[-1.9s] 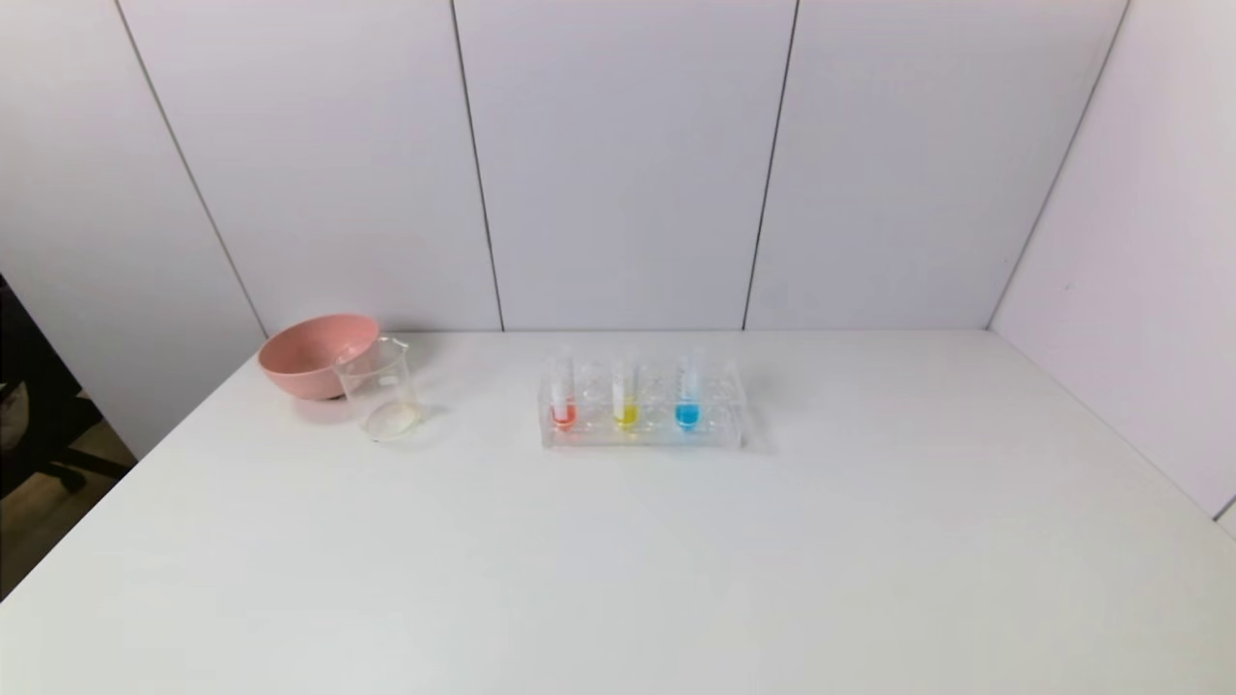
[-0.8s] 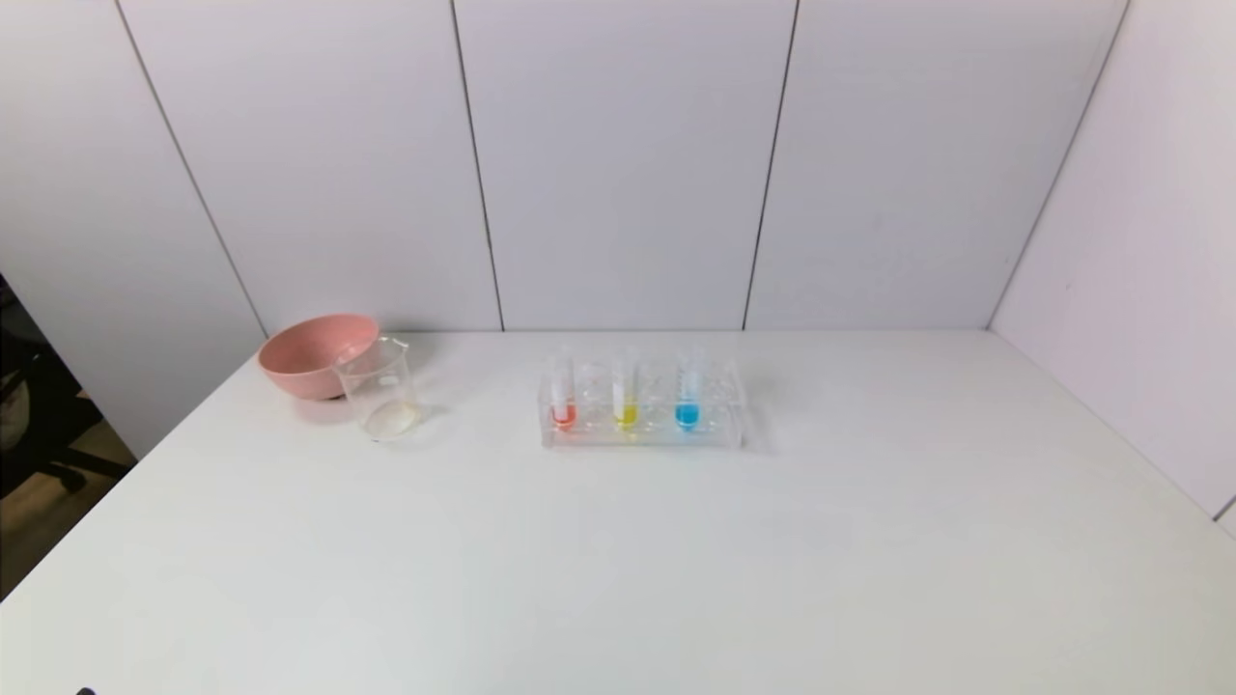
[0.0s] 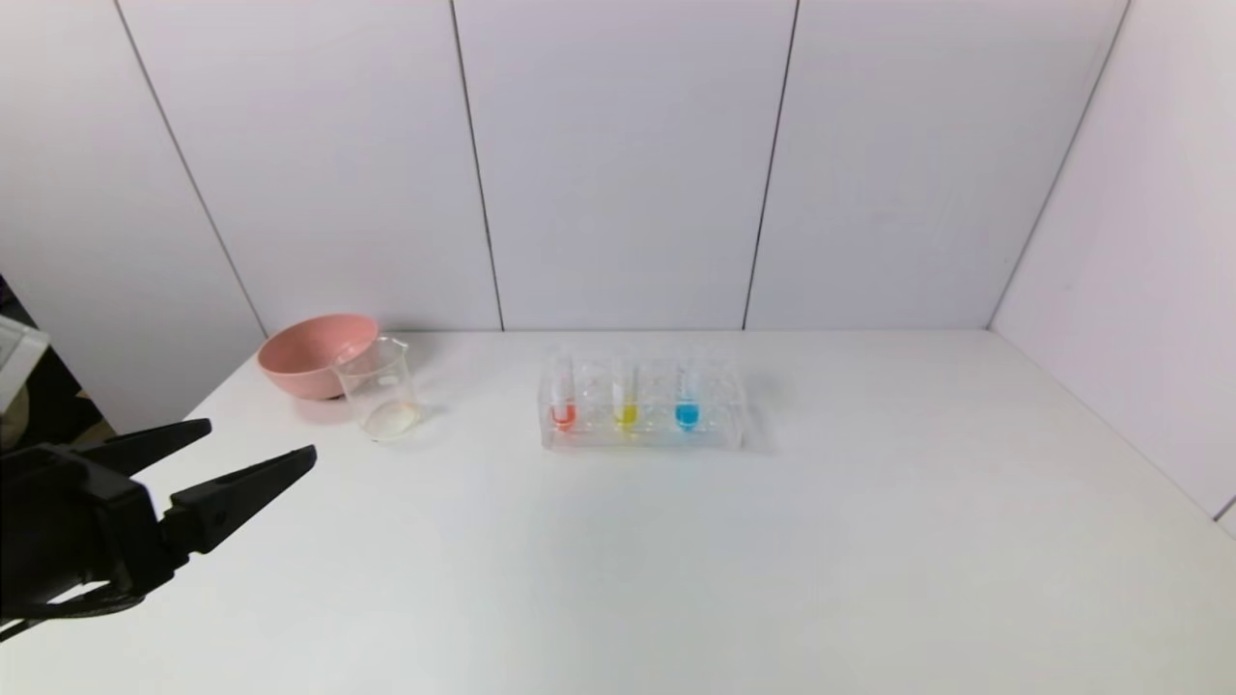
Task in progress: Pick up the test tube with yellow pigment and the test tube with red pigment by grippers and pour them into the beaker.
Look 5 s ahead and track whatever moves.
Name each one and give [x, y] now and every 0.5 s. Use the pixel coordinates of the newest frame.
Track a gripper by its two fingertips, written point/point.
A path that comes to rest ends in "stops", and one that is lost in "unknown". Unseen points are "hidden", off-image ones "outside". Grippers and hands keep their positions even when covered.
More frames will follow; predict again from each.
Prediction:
robot's left gripper: [195, 434]/[289, 457] [327, 397]/[373, 411] [424, 402]/[429, 404] [465, 421]/[479, 425] [484, 415]/[551, 440] [509, 399]/[590, 419] [517, 380]/[601, 389] [525, 374]/[608, 380] [536, 374]/[603, 379] [561, 375]/[578, 376] [562, 357]/[580, 358]

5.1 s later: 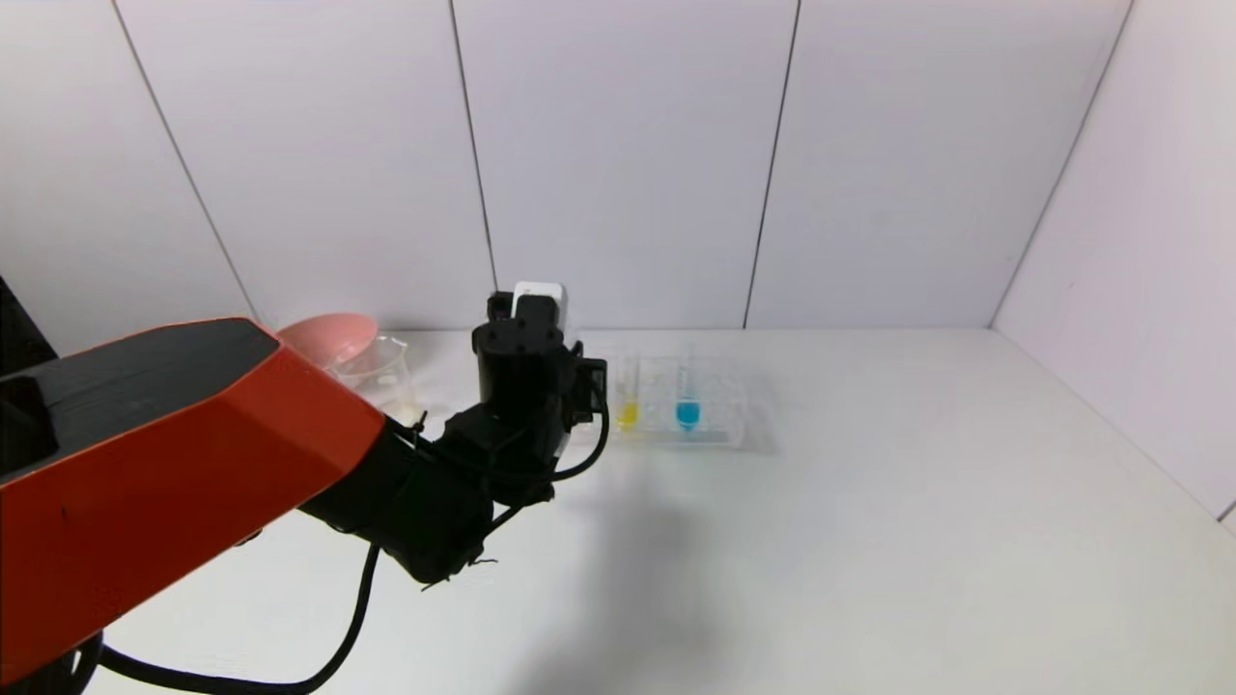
test tube with red pigment: hidden hidden [521, 317] [353, 330] [242, 326] [272, 317] [273, 346] [277, 363] [297, 353] [308, 344] [297, 350]
robot's left gripper: [562, 342]/[580, 343] [554, 295]/[573, 296] [501, 291]/[520, 292] [299, 305]/[316, 305] [208, 297]/[219, 297] [252, 285]/[261, 288] [268, 317]/[276, 323] [275, 336]/[283, 347] [307, 326]/[314, 338] [318, 314]/[324, 328] [312, 324]/[318, 338]

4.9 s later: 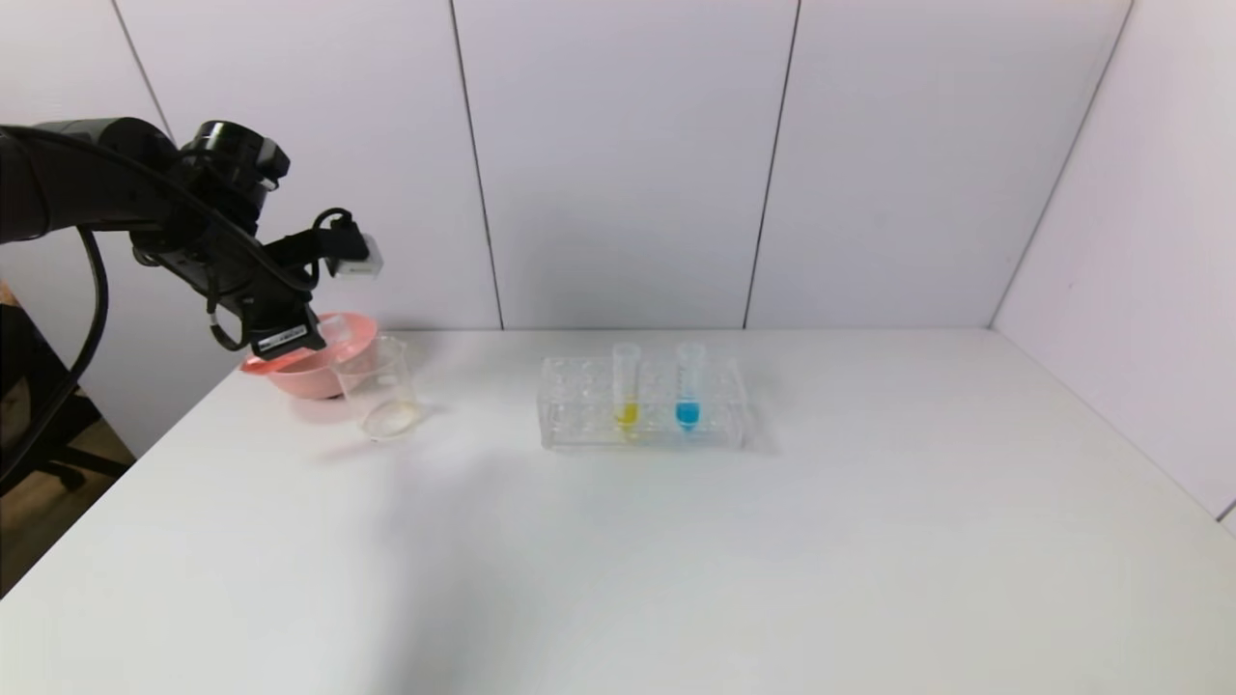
test tube with red pigment: [297, 349] [292, 355] [299, 355] [284, 351] [280, 351] [292, 348] [311, 342] [314, 295] [272, 282] [287, 285] [303, 292]
robot's left gripper: [311, 323]/[317, 338] [309, 329]/[314, 345] [315, 329]/[319, 345] [306, 327]/[309, 344] [305, 325]/[307, 343] [301, 323]/[303, 341] [324, 313]/[331, 328] [303, 257]/[318, 261] [249, 257]/[266, 255] [252, 256]/[268, 254] [292, 281]/[307, 279]

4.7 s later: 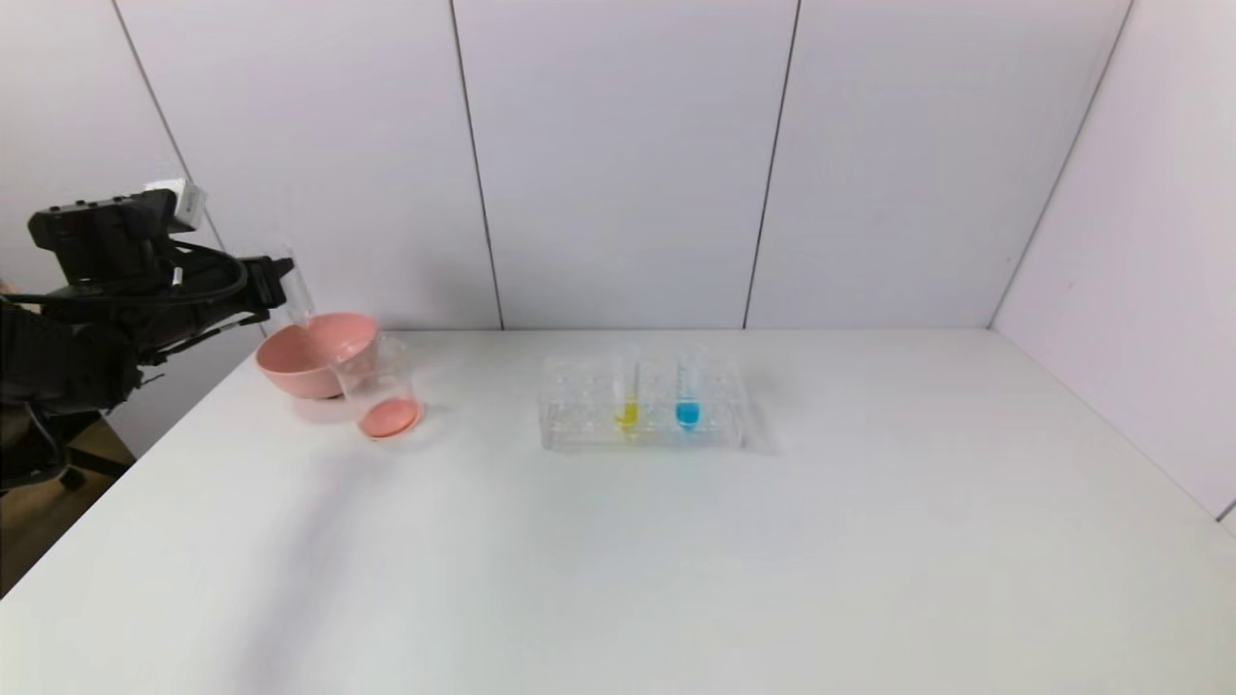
test tube with red pigment: [292, 286] [309, 296] [326, 306] [328, 355] [328, 359] hidden hidden [328, 359] stops
robot's left gripper: [265, 265]/[281, 263] [302, 289]/[316, 288] [308, 289]/[325, 287] [286, 287]/[343, 281] [282, 262]/[349, 257] [401, 320]/[436, 332] [553, 408]/[608, 463] [603, 441]/[710, 473] [572, 413]/[668, 412] [579, 364]/[665, 364] [586, 352]/[665, 352]

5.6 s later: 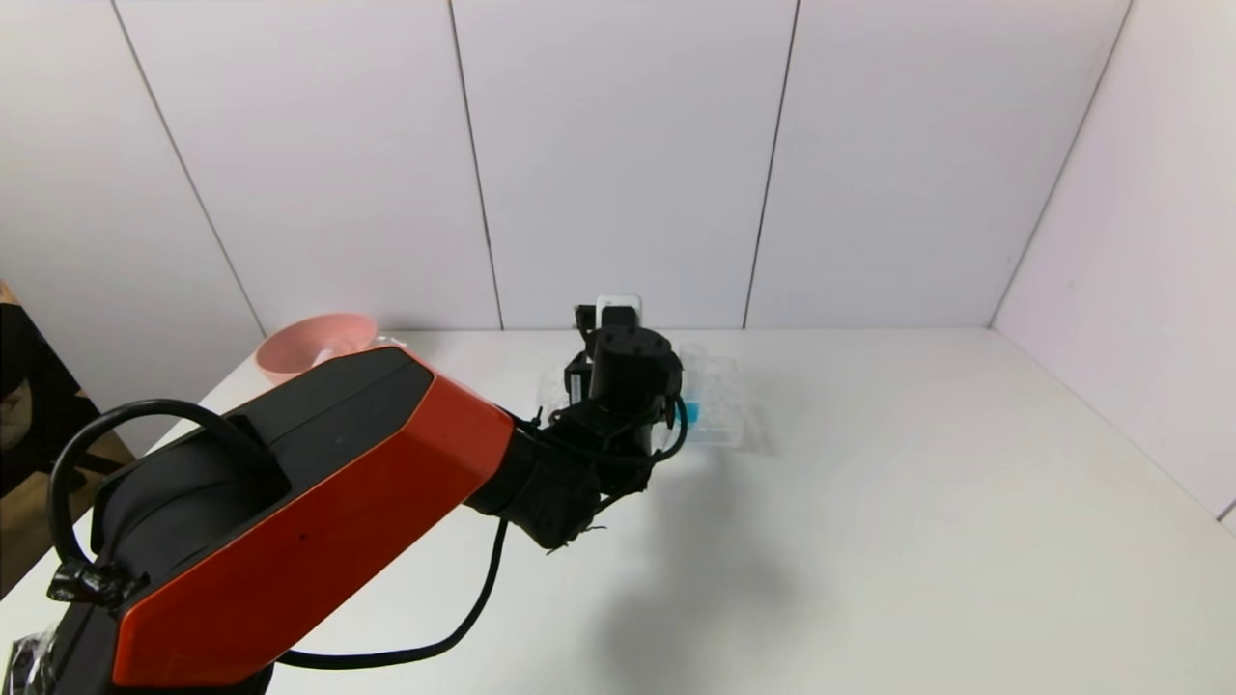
test tube with yellow pigment: hidden hidden hidden hidden hidden hidden [401, 400] [260, 421] [225, 396] [255, 356] [285, 333]
robot's left gripper: [591, 354]/[663, 354] [619, 355]/[639, 355] [622, 342]/[642, 343] [629, 282]/[650, 283] [628, 273]/[650, 274] [581, 325]/[602, 330] [408, 349]/[421, 357] [263, 375]/[273, 384] [224, 357]/[236, 363] [265, 310]/[275, 313] [301, 298]/[310, 303]

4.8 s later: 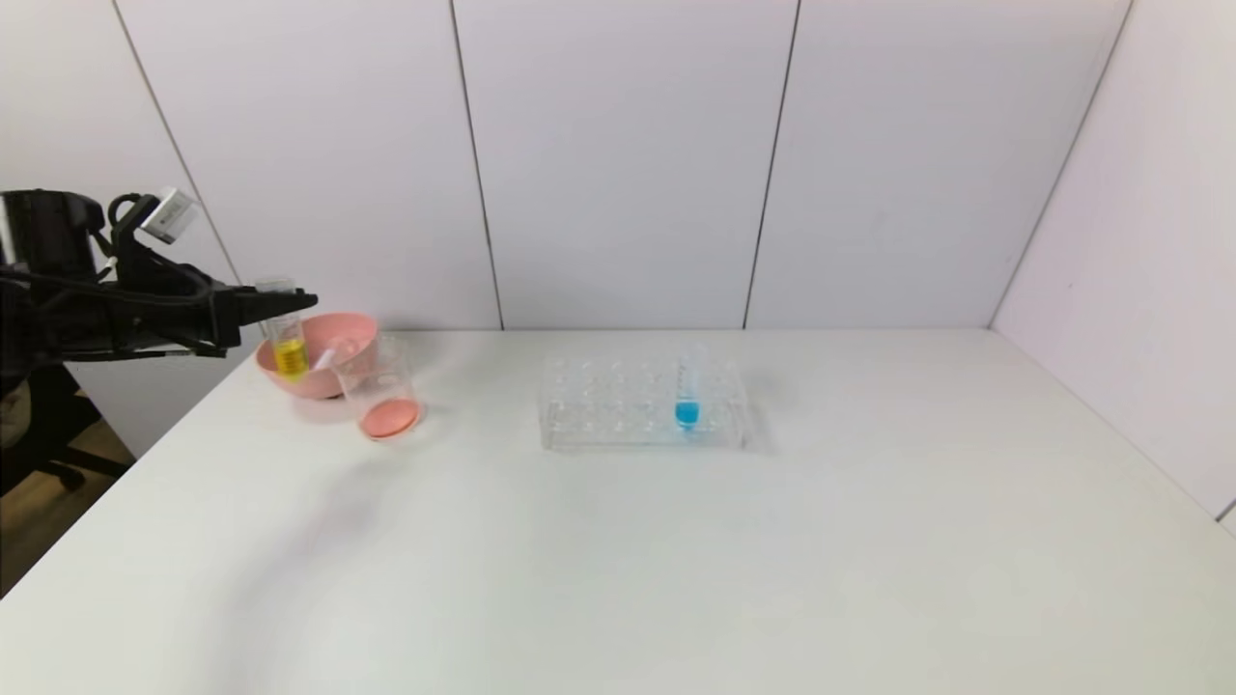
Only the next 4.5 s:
test tube with yellow pigment: [284, 332] [286, 336] [287, 341] [286, 345] [284, 349] [282, 353] [285, 353] [280, 354] stops
robot's left gripper: [293, 294]/[302, 298] [299, 302]/[307, 308] [317, 315]/[325, 325] [333, 329]/[341, 341] [320, 326]/[328, 341] [318, 326]/[326, 342] [320, 330]/[326, 346] [312, 331]/[317, 348] stops

